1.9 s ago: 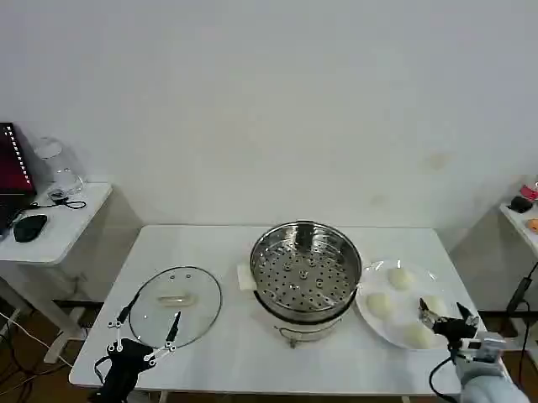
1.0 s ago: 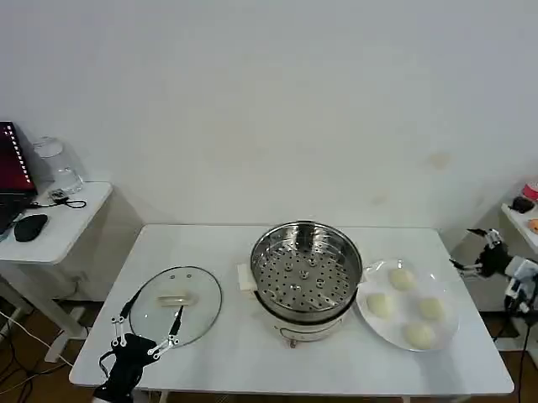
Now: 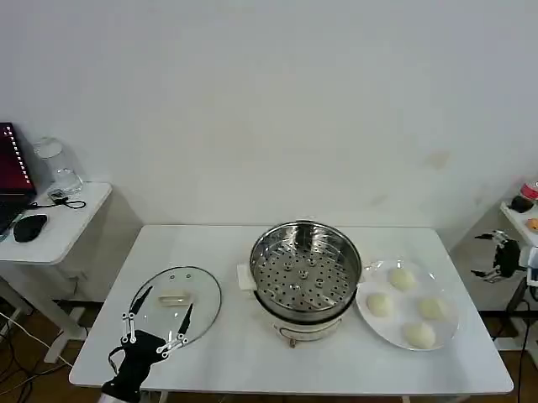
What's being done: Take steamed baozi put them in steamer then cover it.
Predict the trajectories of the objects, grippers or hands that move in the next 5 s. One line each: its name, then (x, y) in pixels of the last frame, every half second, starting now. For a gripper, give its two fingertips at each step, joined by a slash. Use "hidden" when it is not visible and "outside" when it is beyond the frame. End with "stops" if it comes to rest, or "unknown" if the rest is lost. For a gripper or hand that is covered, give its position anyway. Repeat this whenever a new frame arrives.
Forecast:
robot's left gripper: (157, 289)/(193, 305) (153, 293)/(191, 308) (148, 295)/(185, 309) (147, 289)/(185, 303) (144, 288)/(182, 302) (143, 287)/(181, 301) (143, 288)/(181, 301) (144, 286)/(182, 299) (145, 288)/(183, 301) stops
robot's right gripper: (457, 272)/(461, 244) (427, 274)/(424, 248) (419, 284)/(413, 259) (407, 289)/(399, 265) (404, 290)/(396, 268) (405, 292)/(397, 270) (406, 291)/(398, 269) (402, 281)/(394, 261) (407, 287)/(397, 264) (407, 295)/(398, 272) (405, 296)/(397, 274)

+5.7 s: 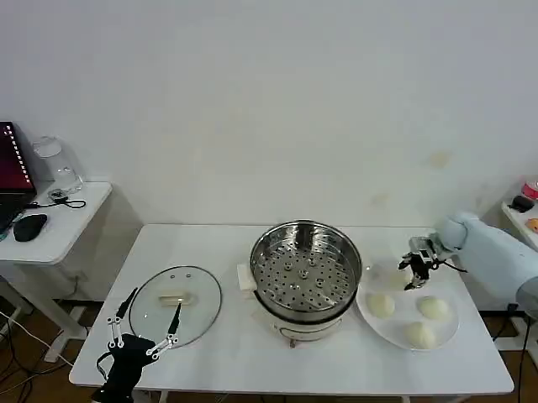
white baozi: (401, 278) (393, 258) (362, 217) (330, 222) (319, 233) (308, 245) (302, 252) stops
robot's left gripper: (142, 290)/(180, 303) (141, 288)/(180, 301) (139, 291)/(178, 303) (132, 293)/(173, 305) (131, 294)/(171, 305) (130, 291)/(170, 303) (131, 293)/(171, 305) (137, 292)/(177, 304) (134, 296)/(176, 309) (133, 291)/(174, 304) (133, 289)/(173, 302)
robot's right gripper: (402, 290)/(396, 271) (389, 261)/(382, 242) (363, 225)/(349, 207) (334, 236)/(313, 224) (318, 255)/(297, 249) (316, 259)/(290, 254) (310, 251)/(284, 242) (336, 230)/(315, 210) (390, 249)/(375, 224) (398, 289)/(386, 264) (389, 308)/(378, 284)

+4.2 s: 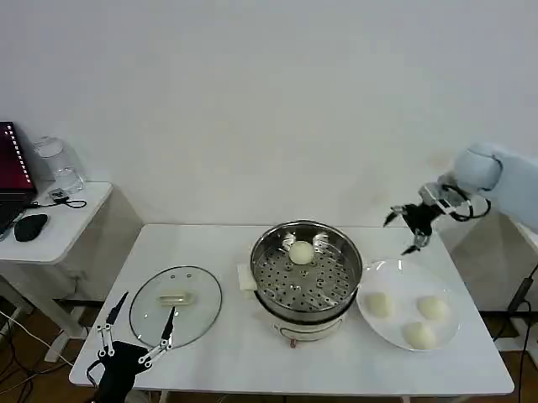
white baozi: (380, 304) (380, 304) (380, 304) (380, 304) (381, 303) (385, 300) (389, 298) (392, 277) (359, 253) (323, 252) (302, 262)
robot's right gripper: (401, 266)/(388, 241) (394, 298)/(383, 274) (386, 313)/(376, 289) (384, 320)/(375, 297) (384, 319)/(377, 299) (385, 318)/(379, 301) (389, 313)/(383, 296) (398, 286)/(392, 267) (354, 258)/(348, 237) (300, 268)/(296, 249) (281, 283)/(278, 264)

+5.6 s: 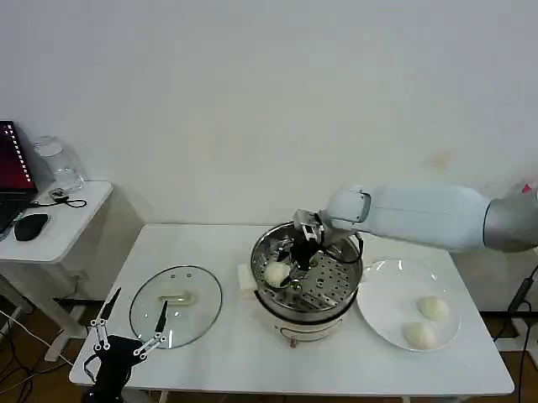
white baozi: (419, 335) (419, 335) (419, 335) (419, 335) (419, 335) (419, 335) (419, 335) (419, 335) (417, 317) (412, 287) (395, 243)
robot's left gripper: (126, 290)/(167, 301) (130, 290)/(170, 301) (137, 284)/(177, 296) stops
robot's right gripper: (277, 289)/(273, 262) (292, 272)/(287, 245) (372, 274)/(362, 246) (410, 312)/(396, 284) (425, 336)/(410, 309) (430, 346)/(414, 319) (427, 349)/(412, 322) (426, 350)/(414, 329) (426, 347)/(415, 328) (422, 320)/(411, 300) (397, 253)/(384, 234)

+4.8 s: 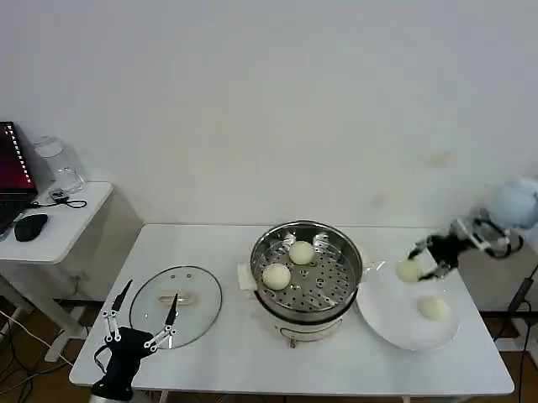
white baozi: (409, 269) (359, 247) (326, 267) (318, 289) (315, 297) stops
robot's left gripper: (137, 283)/(177, 295) (131, 286)/(172, 297) (125, 289)/(167, 300) (126, 288)/(168, 298) (128, 286)/(169, 297) (130, 286)/(171, 297) (134, 285)/(174, 296) (135, 284)/(175, 296) (132, 285)/(172, 296) stops
robot's right gripper: (413, 277)/(402, 257) (360, 250)/(343, 235) (336, 277)/(314, 270) (330, 298)/(309, 295) (333, 305)/(303, 304) (333, 290)/(303, 283) (364, 269)/(343, 246) (416, 278)/(404, 252) (438, 308)/(427, 282) (438, 320)/(428, 295) (434, 323)/(423, 298)

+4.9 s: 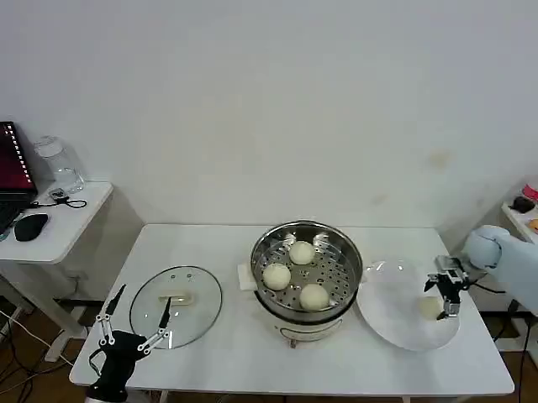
white baozi: (433, 307) (433, 307) (434, 301) (410, 254) (357, 229) (339, 251) (337, 263) (335, 271) (335, 275) stops
robot's left gripper: (130, 286)/(170, 298) (131, 286)/(171, 297) (131, 286)/(172, 297) (134, 285)/(175, 296) (132, 288)/(173, 300) (126, 291)/(168, 302) (125, 291)/(166, 301) (124, 293)/(166, 304) (126, 291)/(168, 302) (133, 285)/(174, 297) (141, 279)/(181, 292)
robot's right gripper: (434, 322)/(424, 297) (434, 324)/(425, 302) (434, 316)/(426, 294) (406, 269)/(400, 247) (354, 248)/(347, 223) (339, 270)/(329, 247) (340, 282)/(329, 260) (339, 286)/(326, 261) (333, 269)/(323, 243) (333, 236)/(333, 210) (350, 193)/(368, 175)

